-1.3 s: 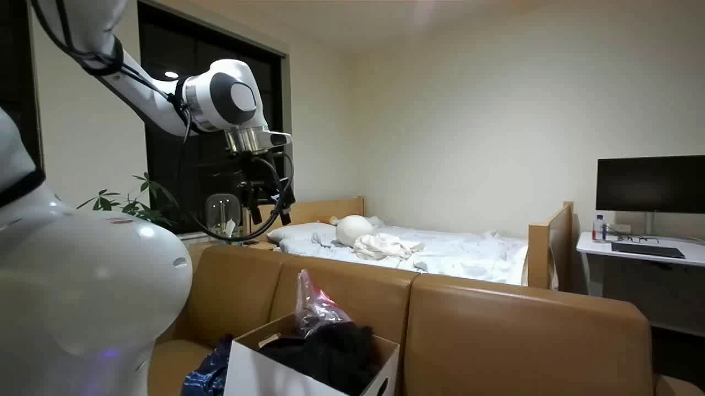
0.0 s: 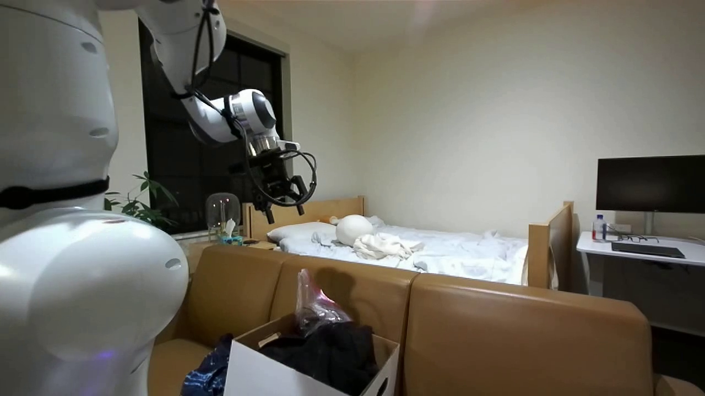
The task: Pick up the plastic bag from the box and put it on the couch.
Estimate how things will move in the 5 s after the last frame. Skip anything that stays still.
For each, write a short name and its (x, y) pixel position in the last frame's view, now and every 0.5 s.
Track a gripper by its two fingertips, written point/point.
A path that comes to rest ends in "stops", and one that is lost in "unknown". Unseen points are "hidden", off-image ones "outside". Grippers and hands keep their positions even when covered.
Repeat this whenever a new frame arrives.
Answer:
clear plastic zip bag: (319, 310) (319, 310) (319, 310) (320, 310) (321, 312) (322, 314) (316, 306) (309, 298) (335, 291) (388, 285) (441, 278)
black robot gripper: (271, 223)/(302, 215) (274, 244)/(303, 235) (277, 264)/(305, 256) (281, 283)/(307, 276) (294, 292)/(311, 287) (306, 301)/(316, 298) (302, 293)/(309, 291) (296, 284)/(301, 281) (322, 274)/(327, 272) (376, 264)/(381, 262) (430, 254)/(436, 253)

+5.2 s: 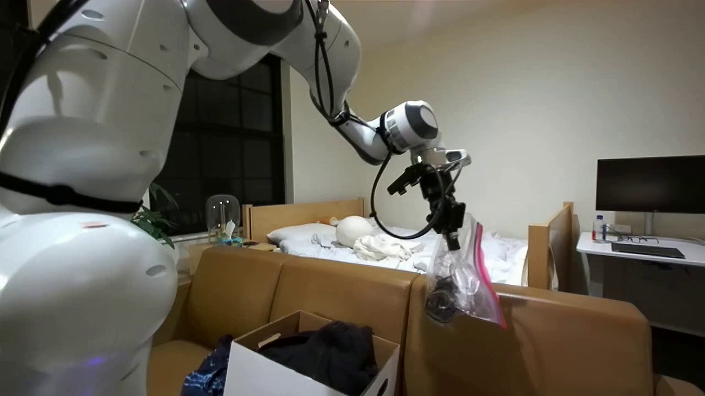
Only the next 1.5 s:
black robot gripper: (452, 250)/(458, 249) (472, 240)/(495, 239) (375, 251)/(409, 250) (297, 270)/(334, 267)

